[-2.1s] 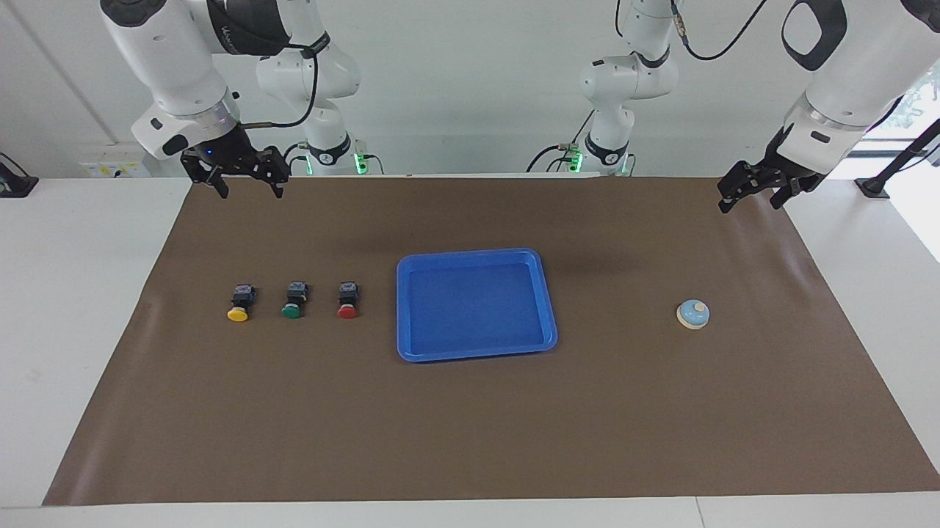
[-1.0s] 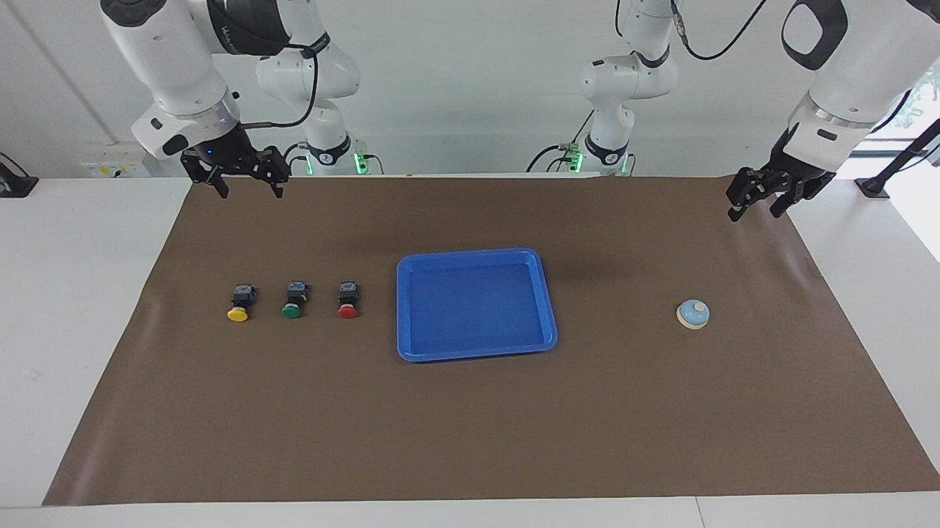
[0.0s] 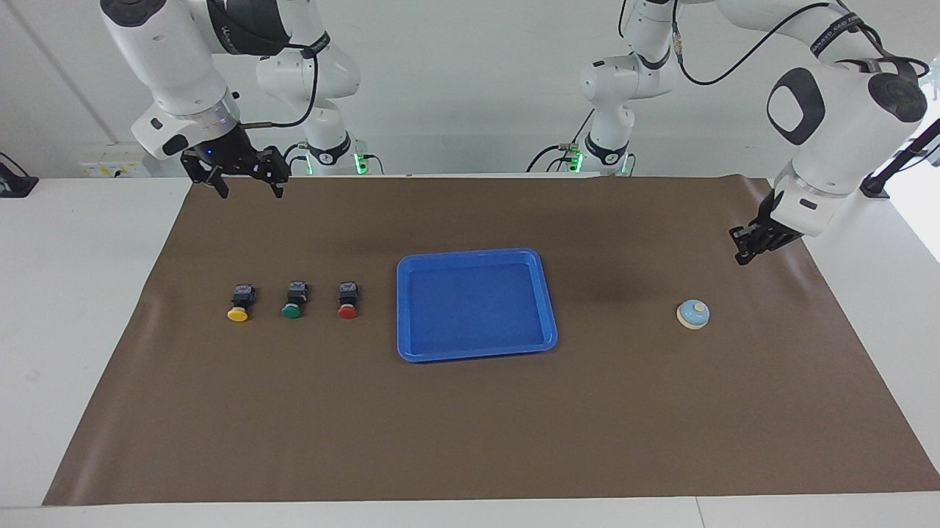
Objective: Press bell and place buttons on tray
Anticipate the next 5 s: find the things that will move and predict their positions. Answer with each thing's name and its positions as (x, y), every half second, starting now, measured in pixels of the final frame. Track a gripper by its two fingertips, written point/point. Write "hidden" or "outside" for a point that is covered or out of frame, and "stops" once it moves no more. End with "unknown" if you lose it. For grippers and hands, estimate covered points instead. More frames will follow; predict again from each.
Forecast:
robot's left gripper: (745, 258)/(745, 258) (724, 289)/(724, 289) (710, 305)/(710, 305) (707, 303)/(707, 303) (718, 268)/(741, 265) (714, 236)/(756, 231) (719, 221)/(762, 215) (721, 216)/(764, 211) (717, 208)/(760, 203) stops
robot's right gripper: (227, 193)/(277, 193) (227, 193)/(277, 193) (227, 193)/(277, 193) (227, 193)/(277, 193) (219, 193)/(270, 194) (194, 226)/(243, 226) (206, 285)/(249, 286) (216, 289)/(257, 290) (215, 289)/(255, 288) (220, 296)/(259, 295) (234, 300)/(252, 299)

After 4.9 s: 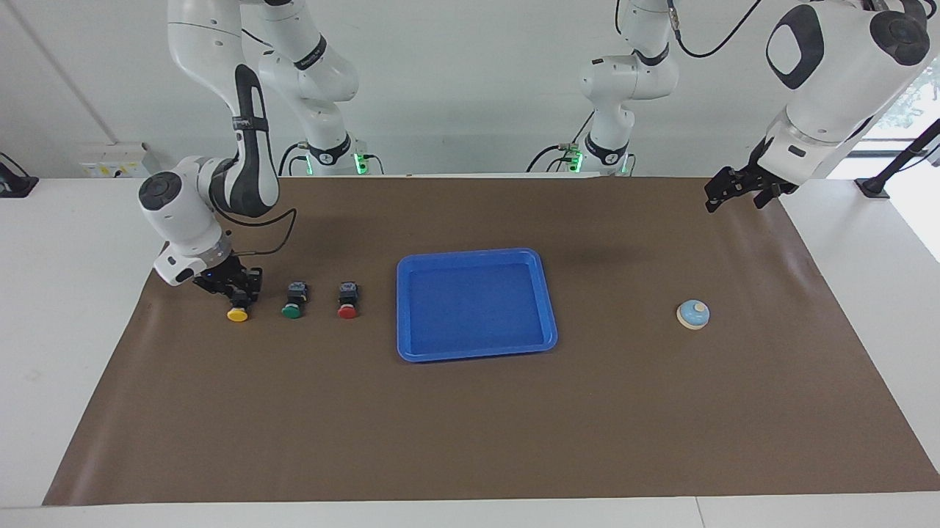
yellow push button: (241, 302) (250, 306) (334, 296) (397, 286) (415, 295) (423, 295) stops
robot's right gripper: (234, 299)/(253, 298) (230, 302)/(249, 300) (332, 294)/(351, 291) (388, 279)/(406, 278) (410, 289)/(427, 290) (417, 291)/(433, 291) (401, 283)/(437, 284) (300, 296)/(342, 298) (284, 295)/(323, 297) (283, 290)/(321, 292) (277, 288)/(314, 290)

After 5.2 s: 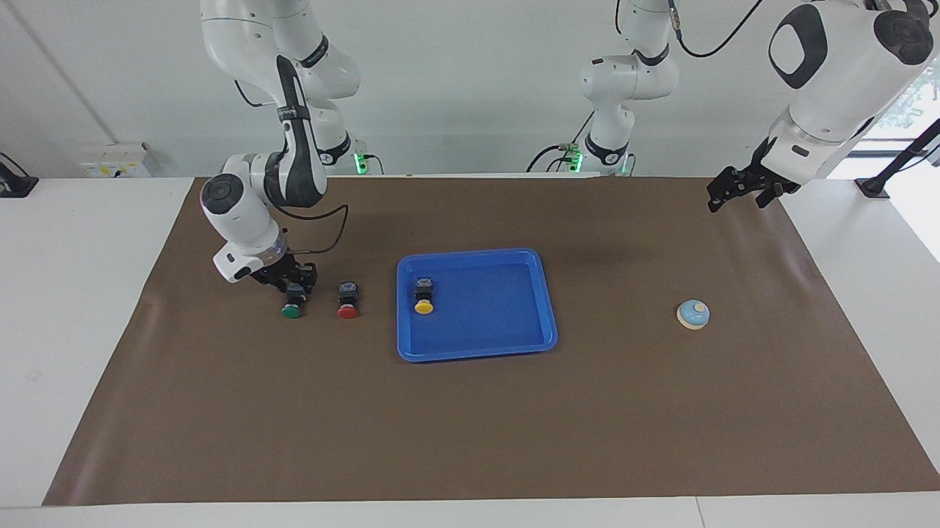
green push button: (294, 299) (301, 305) (376, 298) (451, 291) (460, 296) stops
red push button: (348, 299) (348, 299) (348, 299) (348, 299) (348, 299) (348, 299) (348, 299) (348, 299) (348, 299) (348, 299) (380, 290)
robot's right gripper: (283, 289)/(308, 290) (284, 296)/(301, 296) (383, 288)/(401, 286) (449, 284)/(466, 283) (448, 287)/(467, 286) (435, 281)/(474, 282) (350, 289)/(393, 291) (329, 292)/(368, 296) (330, 289)/(368, 293) (337, 294)/(363, 296) (344, 296)/(360, 297)

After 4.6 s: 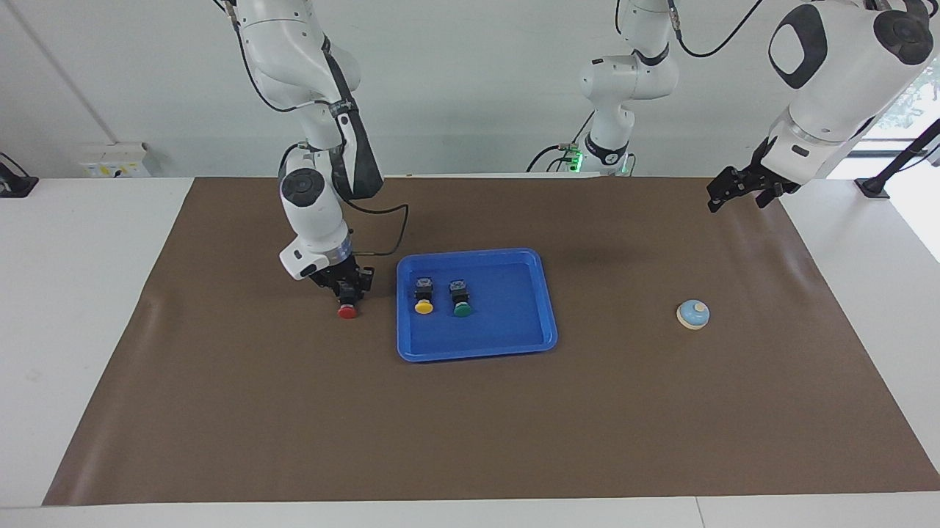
red push button: (348, 299) (385, 288) (427, 278) (489, 279) (490, 289) stops
robot's right gripper: (339, 295)/(361, 296) (346, 294)/(363, 295) (424, 271)/(442, 269) (480, 278)/(497, 276) (480, 287)/(496, 285) (479, 287)/(495, 285) (477, 278)/(508, 276) (424, 255)/(469, 255) (323, 231)/(373, 228) (245, 217)/(297, 211) (222, 218)/(273, 214)

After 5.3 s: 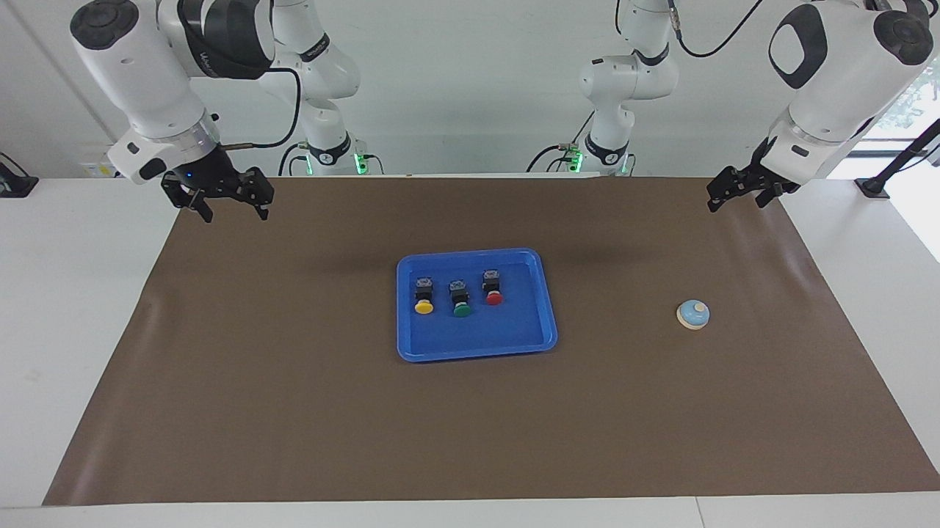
robot's left gripper: (717, 205)/(761, 201) (728, 209)/(749, 206) (735, 231)/(735, 231) (726, 282)/(726, 282) (715, 298)/(715, 298) (705, 305)/(706, 305) (708, 302)/(708, 302) (716, 272)/(746, 267) (722, 232)/(764, 225) (711, 223)/(754, 217) (713, 217)/(756, 212)

